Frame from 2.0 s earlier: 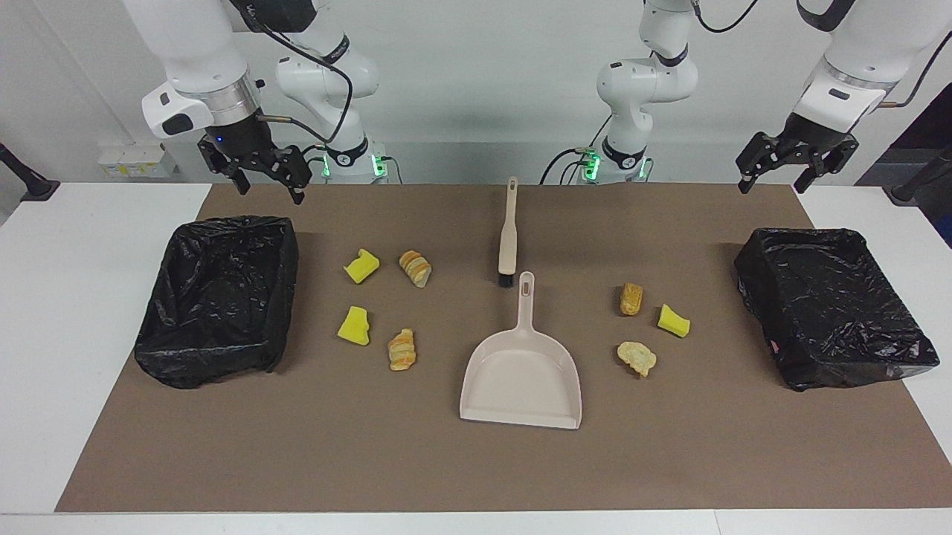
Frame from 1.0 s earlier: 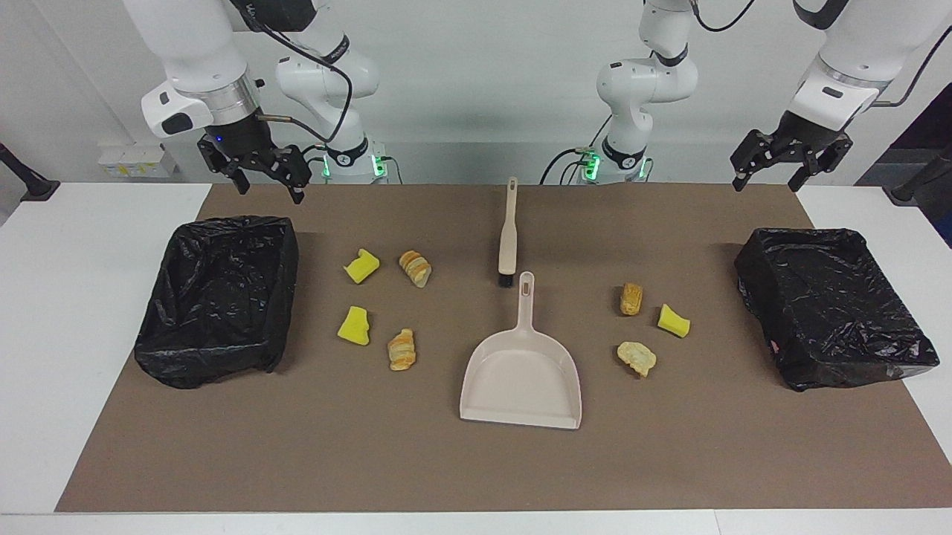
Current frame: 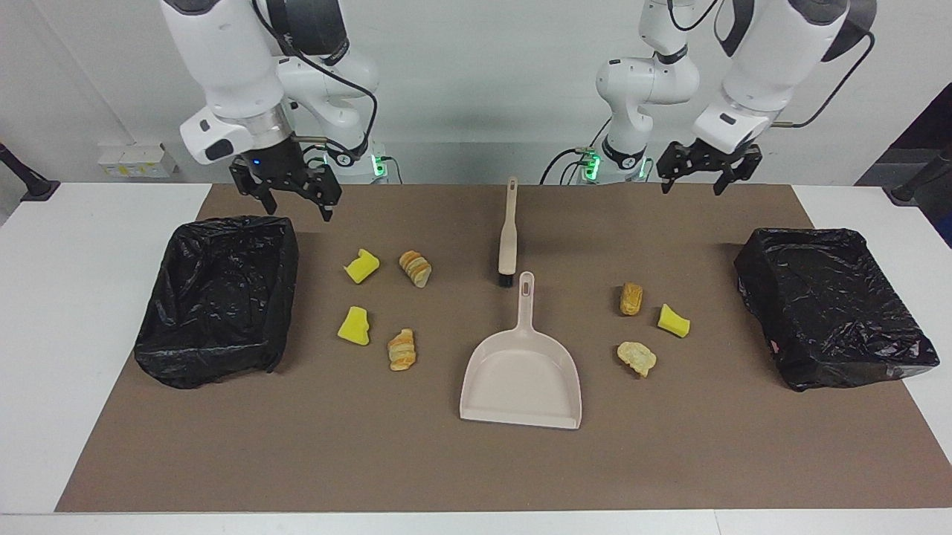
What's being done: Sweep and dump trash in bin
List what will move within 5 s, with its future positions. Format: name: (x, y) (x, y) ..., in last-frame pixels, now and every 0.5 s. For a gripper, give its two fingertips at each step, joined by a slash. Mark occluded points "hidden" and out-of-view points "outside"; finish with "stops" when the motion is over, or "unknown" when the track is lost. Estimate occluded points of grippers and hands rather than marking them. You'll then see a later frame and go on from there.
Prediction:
beige dustpan: (521, 369) (521, 369) (521, 369) (521, 369) (521, 369) (521, 369) (520, 369) (526, 371) (535, 368) (534, 354) (527, 341)
beige hand brush: (509, 238) (509, 238) hidden hidden (509, 238) (509, 238) (509, 238) (611, 215) (686, 234) (741, 253) (730, 270)
robot's left gripper: (669, 190)/(718, 191) (572, 193)/(615, 196) (517, 194)/(554, 200) (498, 196)/(534, 200) (499, 204)/(522, 207) (507, 206)/(517, 208) (533, 191)/(543, 194) (592, 170)/(603, 172) (663, 184)/(674, 184) (722, 215)/(732, 214) (707, 234)/(716, 232)
robot's right gripper: (273, 210)/(325, 217) (384, 269)/(433, 275) (458, 312)/(504, 319) (492, 328)/(535, 333) (516, 308)/(551, 310) (514, 312)/(541, 314) (517, 317)/(531, 318) (511, 319)/(526, 318) (496, 320)/(508, 313) (480, 331)/(486, 319) (471, 331)/(473, 318)

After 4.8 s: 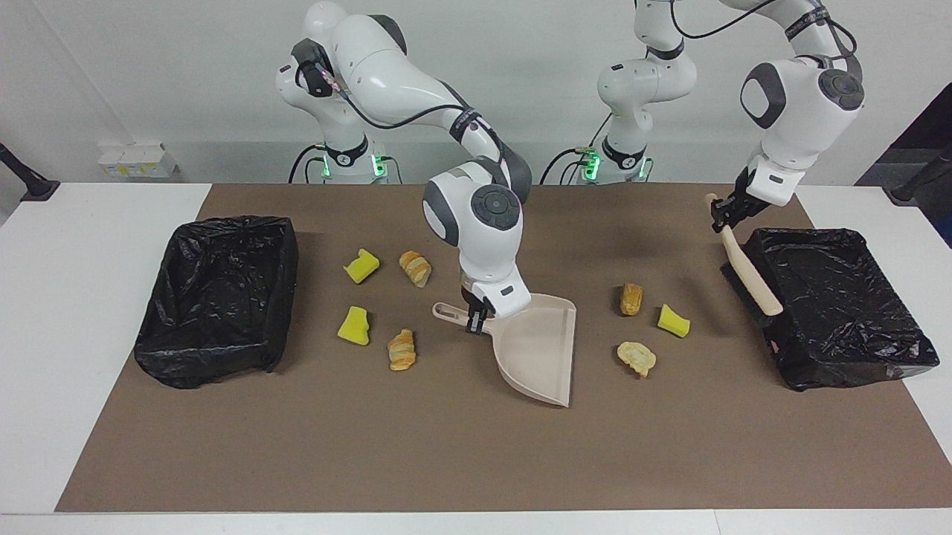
beige dustpan: (528, 343) (526, 338) (524, 334) (524, 334) (524, 333) (524, 333) (524, 333) (527, 329) (528, 328) (481, 331) (360, 303)
beige hand brush: (748, 265) (701, 278) (650, 291) (606, 293) (572, 294) (623, 296) (662, 321) (607, 320) (571, 304) (601, 270) (569, 254)
brown bread roll: (631, 299) (631, 299) (624, 300) (573, 306) (531, 311) (532, 310) (533, 309) (534, 307) (525, 306) (477, 308) (362, 279)
yellow sponge piece: (674, 320) (664, 320) (639, 325) (582, 332) (537, 337) (537, 337) (537, 337) (536, 335) (519, 338) (469, 343) (347, 317)
pale bread piece: (637, 358) (637, 358) (637, 358) (635, 357) (634, 357) (634, 357) (634, 357) (574, 332) (539, 325) (489, 330) (370, 302)
robot's left gripper: (717, 230)/(727, 228) (681, 236)/(690, 233) (629, 255)/(638, 253) (561, 256)/(571, 255) (558, 251)/(567, 250) (657, 258)/(670, 258) (662, 291)/(674, 292) (601, 274)/(612, 277) (571, 259)/(581, 262) (597, 223)/(609, 224) (539, 202)/(550, 202)
robot's right gripper: (474, 330)/(477, 318) (471, 330)/(472, 318) (472, 331)/(473, 313) (471, 328)/(472, 316) (471, 328)/(472, 316) (472, 329)/(472, 316) (472, 329)/(473, 316) (476, 326)/(477, 313) (476, 326)/(476, 313) (431, 333)/(432, 320) (308, 300)/(311, 287)

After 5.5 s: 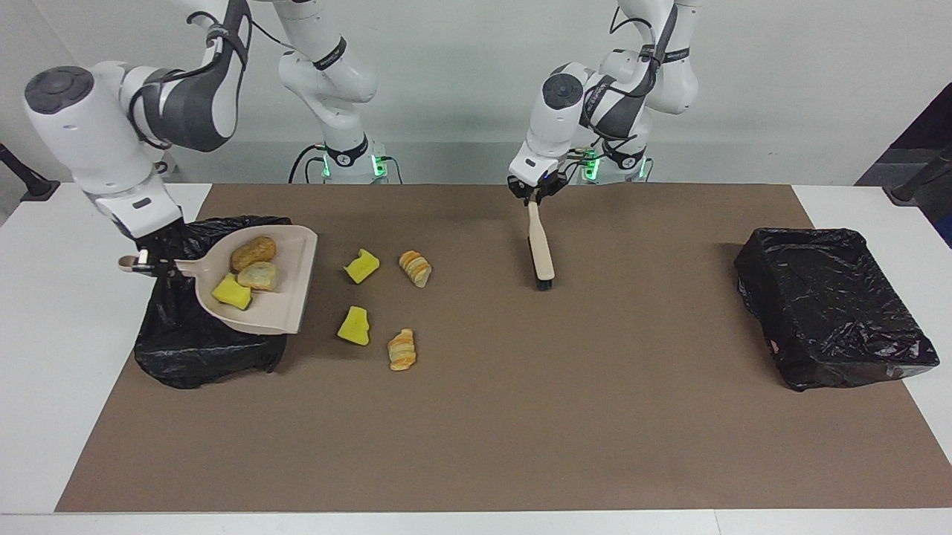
beige dustpan: (245, 276) (179, 270) (179, 273) (188, 275) (164, 259) (151, 246) (162, 256) (169, 263) (175, 271) (167, 270) (184, 263)
brown bread roll: (253, 253) (188, 245) (194, 250) (219, 257) (248, 271) stops
yellow sponge piece: (232, 291) (167, 284) (170, 286) (186, 287) (190, 274) (186, 263) (198, 272) (207, 279) (216, 286) (220, 311) (214, 309)
pale bread piece: (259, 276) (195, 270) (201, 276) (220, 282) (255, 295) (263, 299) stops
robot's left gripper: (525, 204)/(535, 203) (527, 207)/(536, 206) (524, 207)/(544, 205) (528, 214)/(562, 209) (584, 233)/(618, 226) (651, 238)/(687, 233) (698, 228)/(738, 223) (720, 213)/(764, 208) (728, 207)/(774, 204) stops
robot's right gripper: (171, 277)/(176, 263) (99, 265)/(104, 251) (114, 256)/(120, 242) (120, 245)/(124, 230) (113, 224)/(116, 209) (95, 207)/(99, 192) (127, 238)/(129, 223) (140, 247)/(141, 232) (138, 238)/(141, 222) (134, 232)/(136, 217) (142, 221)/(146, 206)

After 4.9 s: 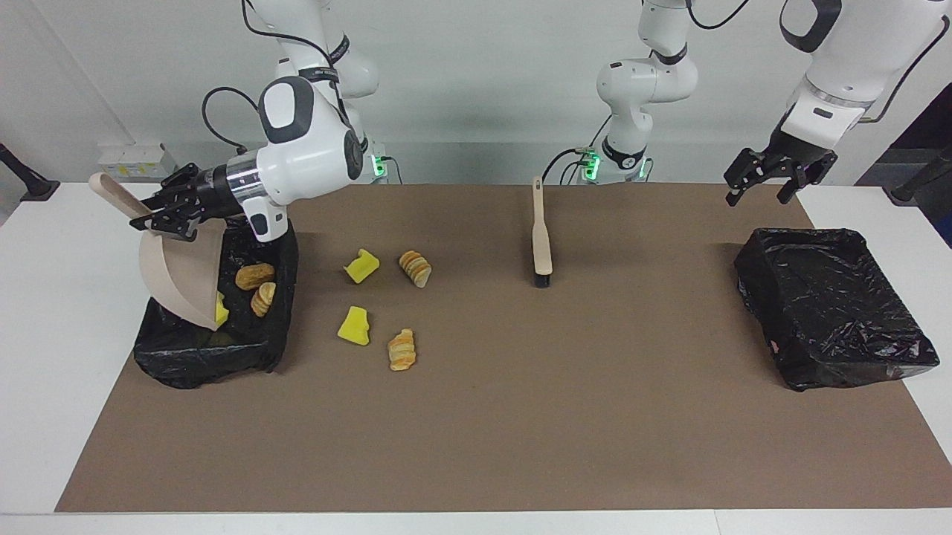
beige dustpan: (174, 263) (221, 268) (285, 297) (389, 341) (481, 357) (532, 359) (558, 357) stops
robot's right gripper: (136, 225)/(139, 210) (179, 228)/(186, 216) (261, 263)/(274, 255) (367, 282)/(383, 277) (483, 300)/(498, 299) (532, 307)/(546, 306) (543, 302)/(557, 301) (537, 302)/(562, 300) (537, 252)/(571, 252) (532, 210)/(561, 209) (519, 201)/(543, 201)

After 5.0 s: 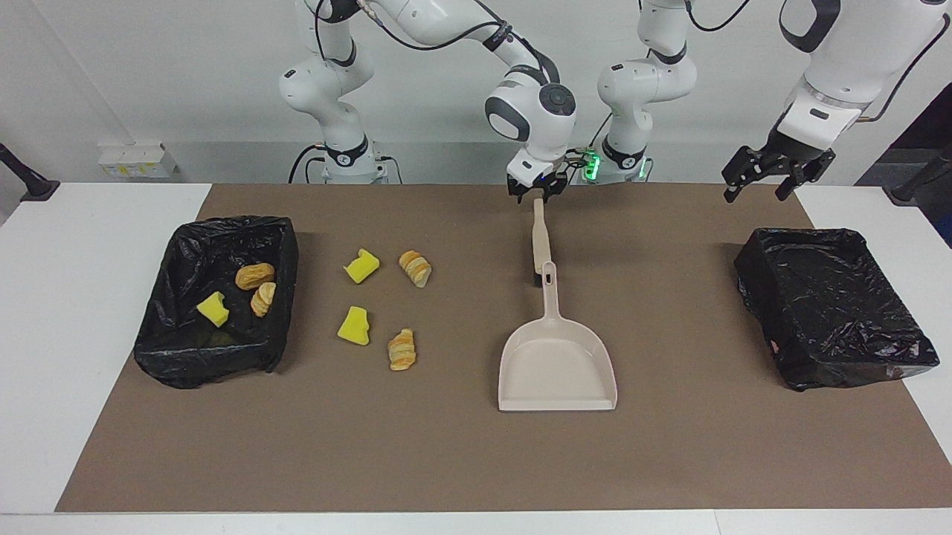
beige hand brush: (541, 238) (543, 238) (537, 234) (518, 229) (441, 216) (351, 224) (341, 222) (369, 242) (398, 277) (410, 281) (401, 242)
yellow sponge piece: (361, 266) (361, 266) (361, 266) (361, 266) (361, 266) (361, 266) (362, 266) (370, 273) (397, 308) (419, 325) (410, 316)
robot's left gripper: (731, 199)/(779, 197) (730, 199)/(778, 197) (727, 199)/(776, 197) (727, 199)/(776, 197) (724, 200)/(772, 198) (665, 230)/(713, 231) (564, 267)/(608, 269) (533, 282)/(574, 285) (535, 289)/(574, 293) (544, 295)/(559, 297) (563, 300)/(577, 303)
robot's right gripper: (519, 201)/(543, 201) (533, 203)/(546, 202) (533, 200)/(543, 201) (500, 179)/(510, 181) (422, 175)/(432, 179) (366, 180)/(375, 185) (366, 182)/(375, 186) (389, 203)/(397, 207) (421, 237)/(429, 242) (432, 238)/(442, 243) (428, 195)/(436, 201)

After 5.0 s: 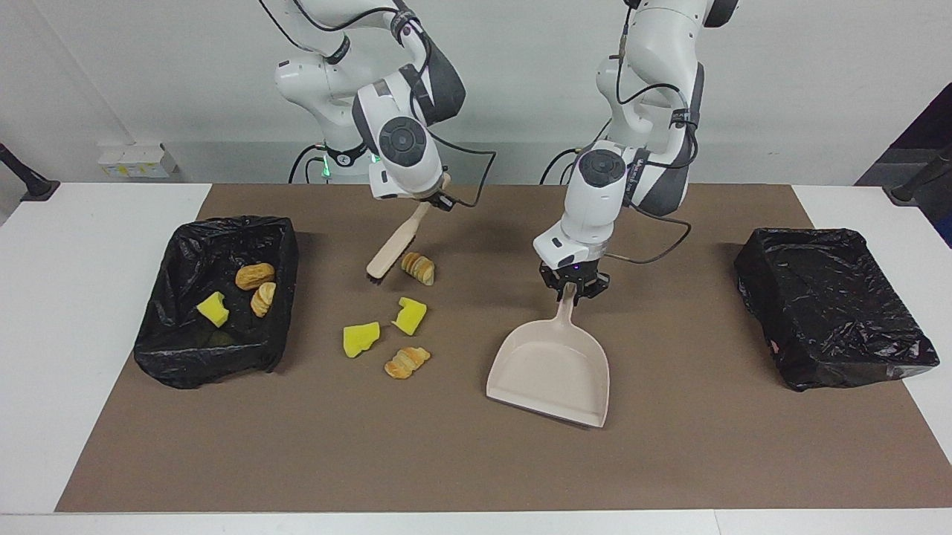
beige dustpan: (553, 364) (571, 358) (590, 302) (590, 294) (588, 298) (583, 302) (573, 303) (561, 298) stops
beige hand brush: (400, 239) (410, 232) (442, 260) (425, 269) (398, 278) (364, 294) (353, 313) (420, 323) (493, 299) (509, 286) (486, 297)
yellow sponge piece: (409, 315) (409, 315) (420, 328) (421, 337) (411, 341) (397, 347) (398, 351) (454, 341) (531, 316) (559, 299) (559, 299)
yellow sponge piece: (360, 339) (360, 339) (360, 339) (360, 339) (360, 339) (361, 338) (375, 333) (432, 316) (506, 291) (536, 274) (537, 275)
striped croissant: (418, 267) (418, 267) (447, 290) (458, 300) (458, 300) (458, 300) (458, 300) (462, 298) (470, 291) stops
striped croissant: (406, 363) (406, 363) (406, 363) (407, 367) (408, 370) (408, 370) (414, 373) (444, 379) (483, 379) stops
robot's left gripper: (566, 300)/(579, 304) (629, 277)/(642, 285) (649, 251)/(657, 262) (641, 250)/(650, 261) (635, 256)/(644, 266) (624, 261)/(633, 271) (623, 261)/(631, 270) (606, 255)/(613, 265) stops
robot's right gripper: (429, 194)/(438, 199) (439, 202)/(447, 207) (465, 230)/(474, 235) (435, 220)/(445, 223) (377, 242)/(389, 242) (322, 261)/(334, 260) (330, 284)/(341, 283) (403, 283)/(414, 281) (473, 257)/(483, 253) (486, 242)/(496, 239) (452, 261)/(463, 258)

